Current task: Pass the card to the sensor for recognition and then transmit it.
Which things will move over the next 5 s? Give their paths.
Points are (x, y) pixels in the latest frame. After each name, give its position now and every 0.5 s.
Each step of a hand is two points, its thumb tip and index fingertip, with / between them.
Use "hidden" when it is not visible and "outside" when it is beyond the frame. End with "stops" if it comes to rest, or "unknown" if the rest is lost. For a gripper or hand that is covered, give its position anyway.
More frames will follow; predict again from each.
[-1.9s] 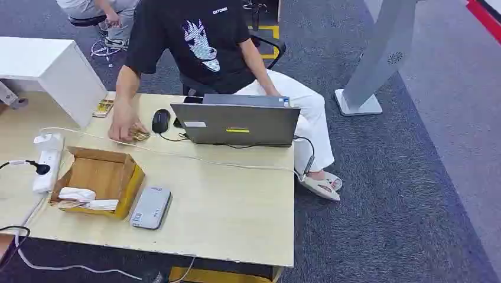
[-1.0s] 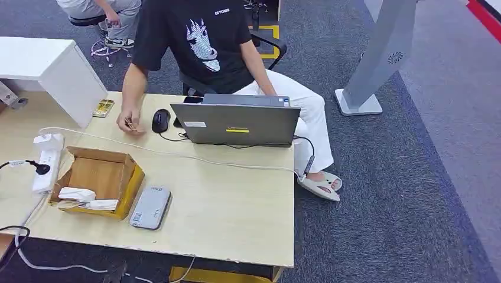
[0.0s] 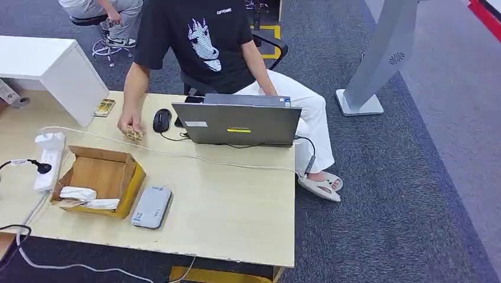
yellow printed card: (134, 134) (137, 134) (136, 134) (131, 129) (120, 104) (110, 87) (115, 98) (121, 109) (129, 109) (140, 124) (152, 150)
grey robot hand: outside outside outside outside outside outside outside (125, 123)/(86, 51) (134, 121)/(114, 70) (141, 130)/(135, 106) (150, 152)/(153, 145)
human hand on the left: (139, 131)/(129, 134) (140, 132)/(131, 135) (136, 132)/(129, 136) (128, 124)/(123, 128) (118, 100)/(112, 106) (106, 83)/(102, 93) (112, 91)/(106, 101) (118, 99)/(109, 109) (125, 99)/(115, 109) (125, 105)/(118, 116) (106, 110)/(95, 113)

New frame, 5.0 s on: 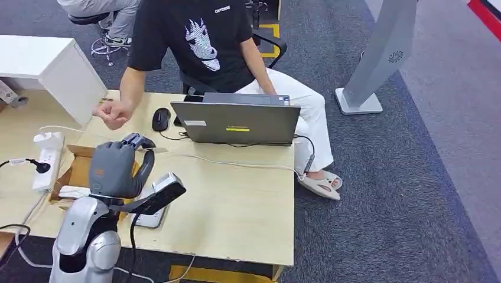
yellow printed card: (152, 150) (150, 186) (130, 198) (111, 196) (101, 196) (102, 196) (105, 196) (111, 198) (125, 204) (131, 209) (132, 210)
yellow printed card: (69, 203) (69, 203) (69, 203) hidden hidden hidden (58, 198) stops
open yellow cardboard box: (98, 182) (98, 182) (98, 182) (98, 182) (98, 182) (94, 179) (89, 177) stops
grey robot hand: (150, 152)/(153, 145) (149, 188)/(153, 181) (129, 200)/(131, 193) (110, 199)/(111, 192) (99, 199)/(100, 192) (102, 201)/(103, 193) (104, 202)/(106, 194) (111, 202)/(112, 195) (124, 207)/(125, 200) (131, 209)/(132, 202) (132, 210)/(133, 202)
human hand on the left: (106, 110)/(95, 113) (149, 140)/(146, 145) (153, 143)/(150, 149) (152, 143)/(150, 149) (133, 145)/(126, 150) (114, 143)/(98, 148) (158, 135)/(152, 141) (168, 145)/(164, 150) stops

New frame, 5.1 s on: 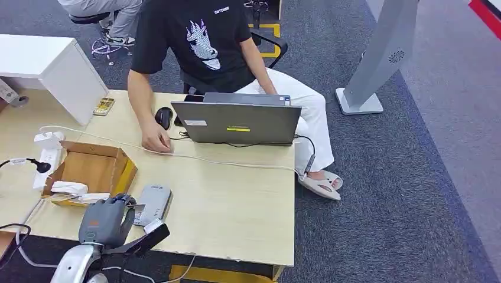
yellow printed card: (132, 210) (138, 213) (140, 217) (142, 217) (124, 210) (128, 216) (136, 219) (142, 215) (137, 190) (112, 174) (61, 118)
grey robot hand: (132, 210)/(133, 202) (138, 216)/(140, 208) (140, 219)/(142, 211) (142, 219)/(145, 211) (124, 213)/(126, 206) (129, 219)/(131, 211) (137, 223)/(139, 216) (143, 220)/(145, 212) (135, 197)/(137, 189) (111, 180)/(112, 172) (55, 133)/(49, 117)
human hand on the left: (170, 146)/(166, 151) (170, 146)/(166, 151) (171, 146)/(167, 151) (171, 146)/(167, 151) (170, 146)/(166, 151) (161, 143)/(157, 148) (166, 146)/(162, 150) (164, 143)/(159, 150) (145, 138)/(129, 154) (118, 155)/(92, 168) (73, 115)/(49, 115)

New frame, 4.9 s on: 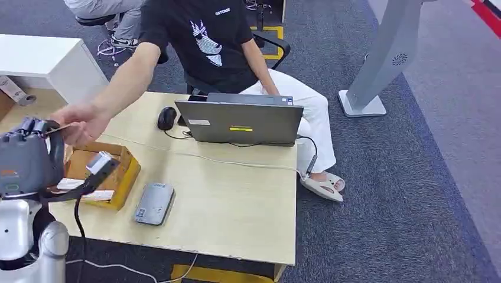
yellow printed card: (61, 128) (61, 78) (139, 98) (139, 100) (140, 102) (139, 108) (144, 114) stops
grey robot hand: (56, 133)/(55, 124) (49, 131)/(24, 88) (51, 135)/(17, 84) (67, 164)/(38, 113) (82, 188)/(41, 138) (89, 223)/(69, 167) (77, 229)/(53, 175) (45, 245)/(19, 193) (28, 249)/(4, 196) (33, 244)/(20, 192) (44, 238)/(43, 188)
human hand on the left: (75, 125)/(52, 122) (63, 73)/(38, 86) (140, 93)/(129, 96) (140, 95)/(131, 100) (140, 97)/(132, 102) (139, 102)/(132, 109) (126, 106)/(109, 111) (111, 135)/(94, 144) (117, 144)/(90, 148) stops
human hand on the right: outside outside (252, 77)/(259, 88) (247, 89)/(258, 102) (246, 91)/(258, 102) (245, 79)/(251, 84) outside outside (217, 0)/(213, 0) (219, 1)/(215, 3) (221, 2)/(217, 7)

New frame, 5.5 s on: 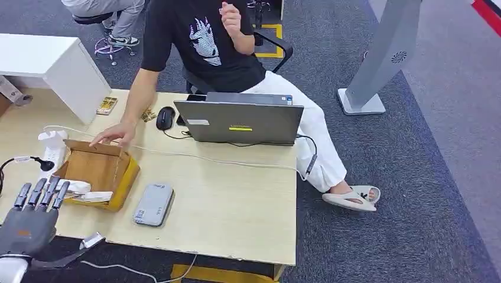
yellow printed card: (59, 196) (61, 196) (62, 196) (62, 196) (62, 196) hidden hidden hidden (95, 202) (97, 199) (86, 187)
grey robot hand: (54, 232)/(67, 183) (65, 219)/(65, 171) (76, 207)/(63, 159) (71, 208)/(52, 161) (69, 216)/(53, 168) (76, 217)/(78, 172) (90, 215)/(93, 172) (96, 217)/(98, 174) (97, 206)/(101, 196) (98, 203)/(101, 194) (88, 192)/(90, 183)

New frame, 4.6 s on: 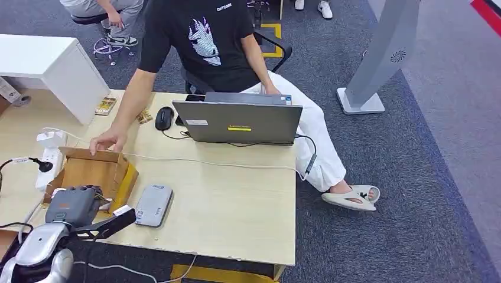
yellow printed card: (98, 198) (83, 184) (59, 141) (66, 117) (100, 90) (130, 98) (132, 100) (138, 109) (145, 119) stops
grey robot hand: (98, 202)/(101, 194) (85, 189)/(88, 181) (59, 146)/(59, 136) (49, 134)/(44, 113) (47, 138)/(33, 90) (48, 139)/(31, 84) (78, 160)/(26, 104) (81, 178)/(13, 152) (77, 192)/(0, 194) outside outside
human hand on the left: (116, 151)/(93, 154) (118, 152)/(93, 153) (94, 127)/(67, 140) (68, 113)/(58, 120) (93, 88)/(83, 93) (130, 94)/(122, 98) (132, 92)/(123, 93) (144, 91)/(135, 93) (160, 91)/(151, 95) (179, 94)/(166, 99) (198, 97)/(182, 103)

